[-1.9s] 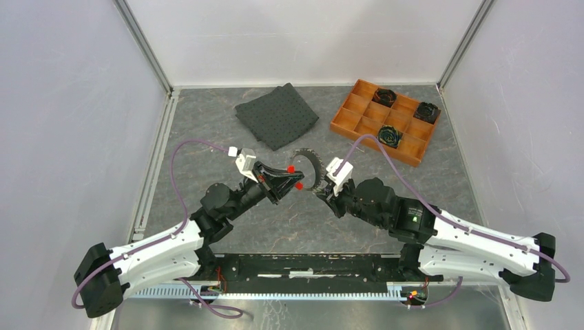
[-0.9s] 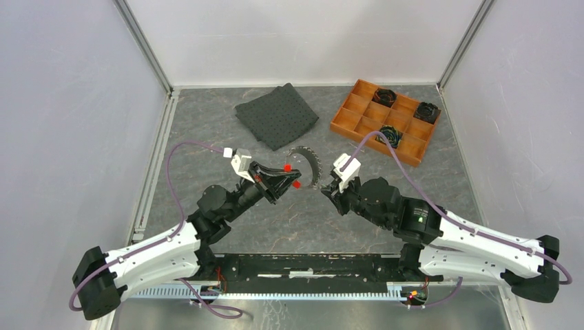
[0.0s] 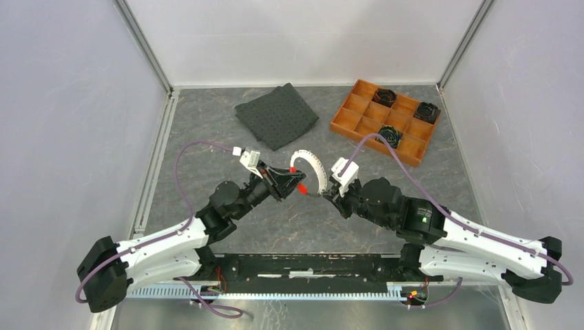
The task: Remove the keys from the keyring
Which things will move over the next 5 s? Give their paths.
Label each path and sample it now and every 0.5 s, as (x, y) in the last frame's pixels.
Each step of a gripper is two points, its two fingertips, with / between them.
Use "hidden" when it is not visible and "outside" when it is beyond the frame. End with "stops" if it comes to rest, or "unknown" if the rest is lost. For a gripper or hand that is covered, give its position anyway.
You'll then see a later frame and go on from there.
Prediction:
large metal keyring with red handle: (308, 173) (299, 184) (335, 208) (319, 204) (297, 192) (309, 198) (322, 202) (316, 195) (321, 192) (326, 193) (321, 191)
robot's left gripper: (301, 171)/(304, 173) (292, 183)/(303, 188) (284, 185)/(297, 193) (289, 175)/(296, 184) (299, 182)/(304, 191) (304, 182)/(309, 190) (305, 175)/(309, 182) (307, 178)/(311, 183) stops
robot's right gripper: (324, 192)/(324, 192) (322, 191)/(322, 191) (324, 187)/(324, 187) (320, 184)/(320, 184) (316, 180)/(316, 180) (315, 180)/(315, 180) (312, 178)/(312, 178) (311, 179)/(311, 179) (312, 179)/(312, 179) (318, 176)/(318, 176) (317, 177)/(317, 177)

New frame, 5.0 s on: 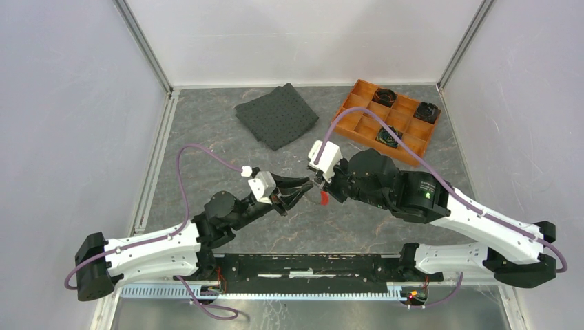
large metal keyring with red handle: (321, 191) (322, 200) (310, 197) (313, 190) (313, 197) (310, 192) (323, 198) (319, 200) (323, 197) stops
robot's right gripper: (317, 177)/(317, 177) (317, 177)/(317, 177) (316, 178)/(316, 178) (325, 177)/(325, 177) (322, 177)/(322, 177) (321, 177)/(321, 177) (320, 178)/(320, 178) (325, 177)/(325, 177) stops

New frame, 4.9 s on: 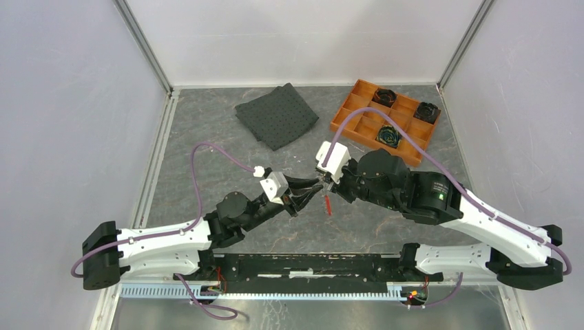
large metal keyring with red handle: (327, 198) (326, 198) (325, 198) (325, 198) (326, 196) (327, 193) (324, 197) (314, 198) (323, 190) stops
robot's left gripper: (320, 180)/(323, 184) (319, 178)/(324, 185) (319, 178)/(324, 185) (317, 176)/(322, 183) (319, 175)/(323, 182) (322, 179)/(322, 179) (319, 180)/(319, 180) (313, 180)/(313, 180) (311, 176)/(314, 180) (309, 172)/(315, 180) (313, 171)/(319, 179)

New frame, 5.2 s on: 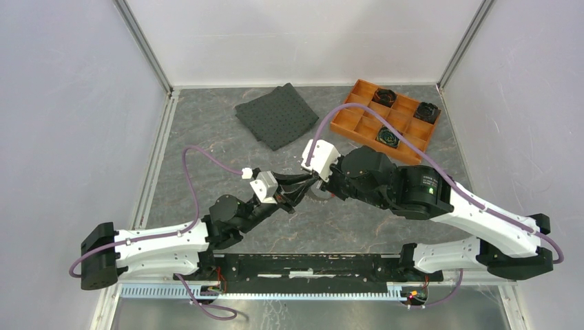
large metal keyring with red handle: (320, 188) (320, 192) (321, 191) (315, 187) (312, 188) (306, 187) (301, 191) (298, 194) (294, 194) stops
robot's left gripper: (315, 174)/(317, 176) (316, 175)/(316, 175) (313, 176)/(313, 176) (310, 174)/(310, 174) (305, 171)/(305, 171) (299, 172)/(299, 172) (294, 172)/(294, 172) (293, 175)/(293, 175) (291, 175)/(291, 175) (287, 173)/(287, 173) (277, 180)/(277, 180)
robot's right gripper: (320, 173)/(320, 173) (327, 173)/(327, 173) (329, 175)/(329, 175) (331, 174)/(331, 174) (333, 176)/(333, 176) (345, 184)/(345, 184) (348, 189)/(348, 189) (348, 187)/(349, 187) (348, 188)/(353, 186) (341, 181)/(363, 172) (344, 177)/(367, 168)

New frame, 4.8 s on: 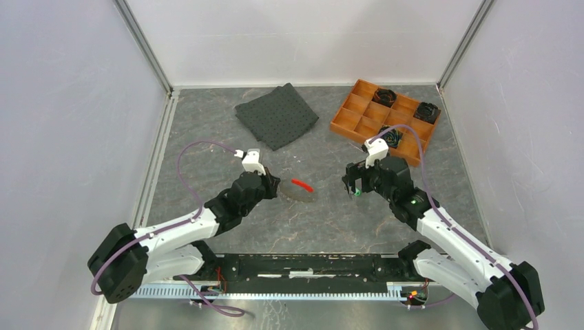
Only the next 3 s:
robot's left gripper: (279, 178)/(279, 178) (269, 182)/(269, 182) (263, 174)/(278, 172) (256, 155)/(280, 154) (247, 157)/(271, 156) (242, 156)/(267, 154) (241, 156)/(265, 155)
robot's right gripper: (344, 177)/(367, 168) (343, 178)/(366, 168) (345, 172)/(368, 163) (352, 165)/(377, 157) (357, 163)/(383, 153) stops

